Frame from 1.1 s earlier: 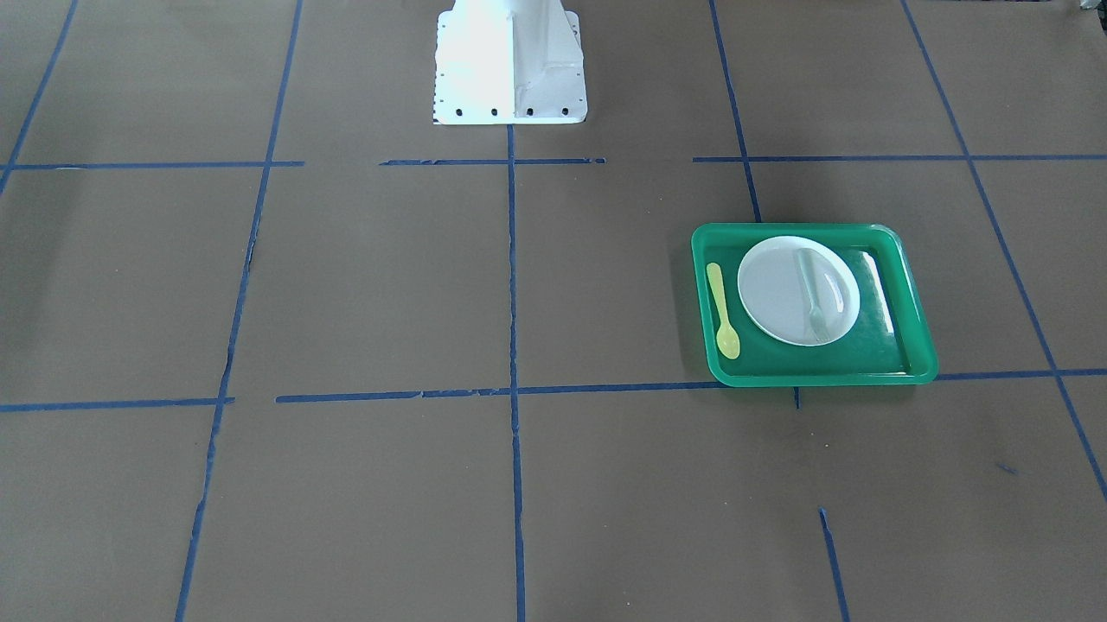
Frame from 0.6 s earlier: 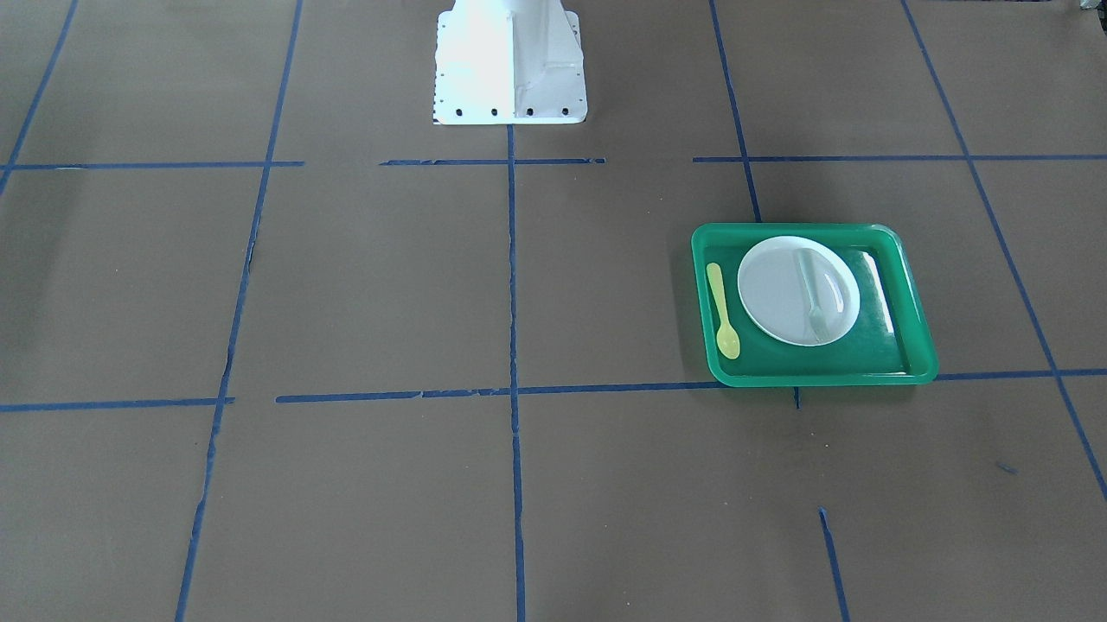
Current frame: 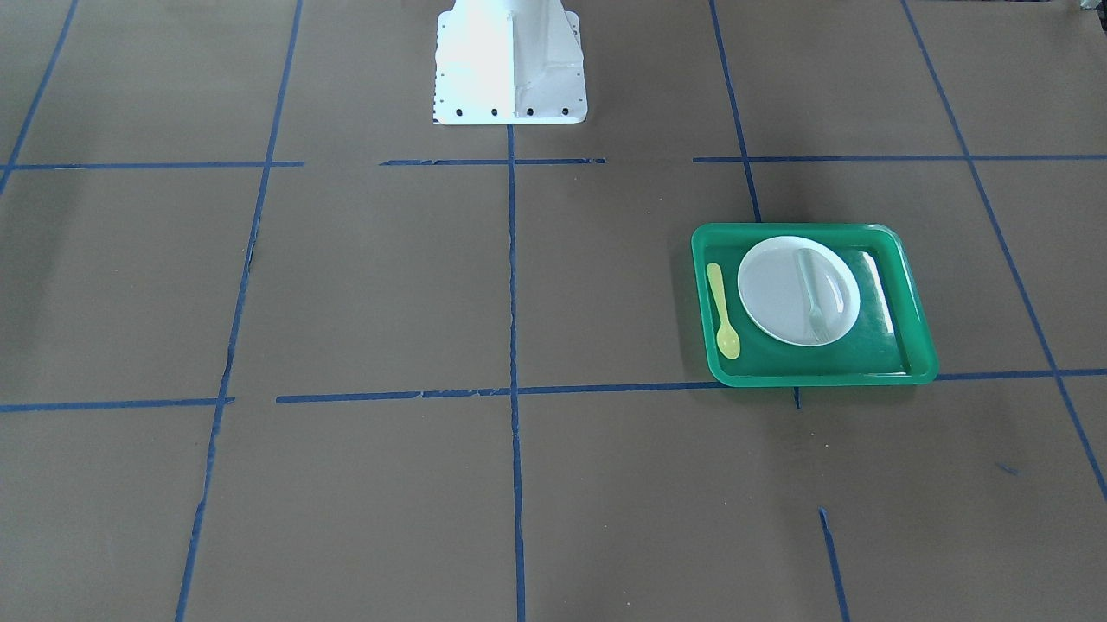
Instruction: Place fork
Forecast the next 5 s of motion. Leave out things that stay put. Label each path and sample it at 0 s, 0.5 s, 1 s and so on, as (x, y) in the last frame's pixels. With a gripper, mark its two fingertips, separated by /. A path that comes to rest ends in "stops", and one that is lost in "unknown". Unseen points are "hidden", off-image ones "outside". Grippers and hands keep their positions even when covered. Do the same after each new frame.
pale plastic fork: (811, 292) (811, 292) (811, 292) (811, 292) (811, 292) (811, 292) (813, 292) (836, 293) (858, 294) (880, 295) (891, 309)
robot's left gripper: outside (1062, 272)/(1000, 256) (919, 284)/(866, 269) (862, 295)/(811, 283) (841, 300)/(796, 293) (830, 298)/(791, 295) (823, 298)/(797, 296) (816, 293)/(807, 292) (857, 280)/(848, 278) (879, 299)/(870, 297) (896, 318)/(886, 317)

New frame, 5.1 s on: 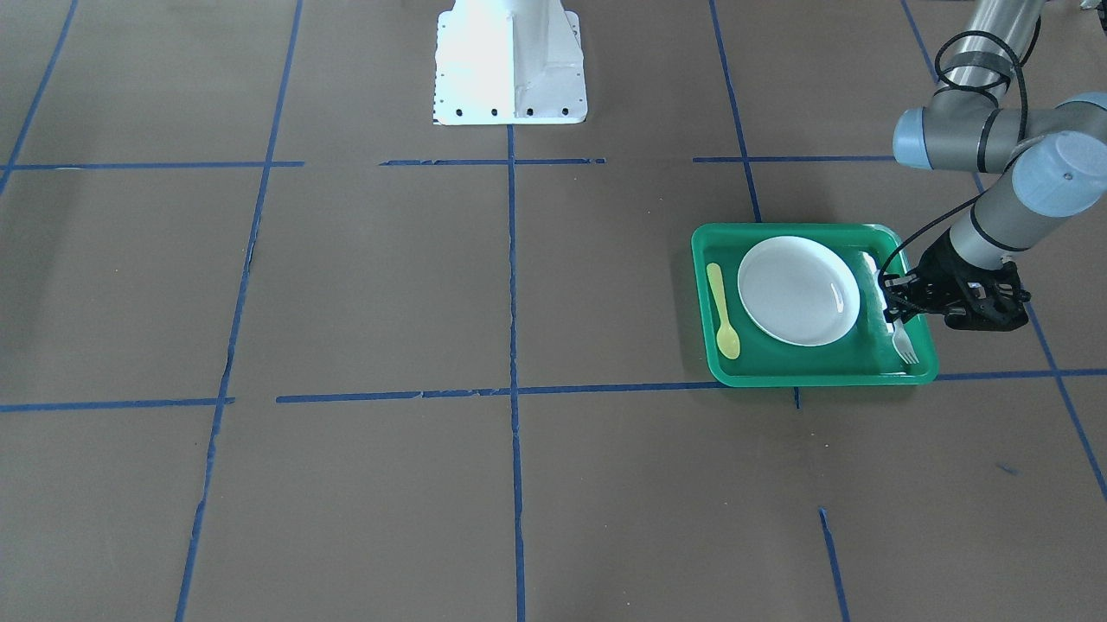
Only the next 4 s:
robot's left gripper: (896, 319)/(886, 318) (897, 320)/(887, 320) (941, 320)/(888, 317) (1087, 305)/(1023, 295) outside outside outside stops

